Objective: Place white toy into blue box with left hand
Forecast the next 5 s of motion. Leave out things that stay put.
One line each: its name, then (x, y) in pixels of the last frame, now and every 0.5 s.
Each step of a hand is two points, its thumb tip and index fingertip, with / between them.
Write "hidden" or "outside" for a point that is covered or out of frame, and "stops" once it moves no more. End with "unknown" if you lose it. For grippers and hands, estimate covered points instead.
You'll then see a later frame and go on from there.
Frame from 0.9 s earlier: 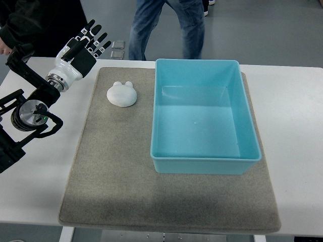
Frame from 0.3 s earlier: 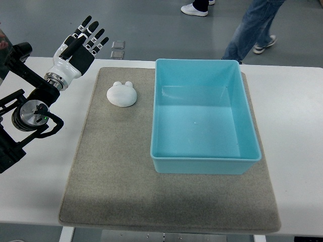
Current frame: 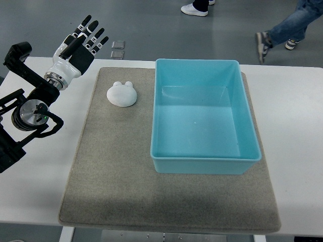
white toy with ears: (122, 94) (122, 94) (122, 94) (122, 94) (122, 94) (122, 94) (122, 94) (122, 94) (122, 94) (119, 91) (113, 71)
left robot hand: (97, 22)/(90, 16) (98, 22)/(91, 17) (102, 23)/(95, 17) (99, 23)/(95, 15) (99, 26)/(91, 6) (107, 65)/(106, 29) (112, 99)/(122, 58) (120, 109)/(133, 73) (125, 111)/(138, 82) (122, 104)/(130, 83) (117, 80)/(120, 63)

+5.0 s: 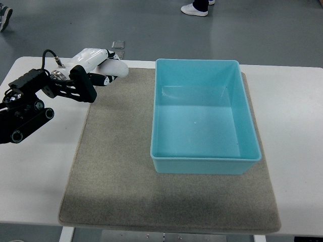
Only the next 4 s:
white toy with ears: (112, 68) (166, 55) (195, 103) (198, 114) (195, 120) stops
left robot hand: (116, 77)/(119, 59) (169, 68)/(175, 45) (195, 113)/(206, 95) (196, 118)/(221, 76) (188, 91)/(199, 42) (141, 59)/(138, 34) (95, 28)/(78, 27) (96, 25)/(81, 23) (96, 23)/(82, 21)

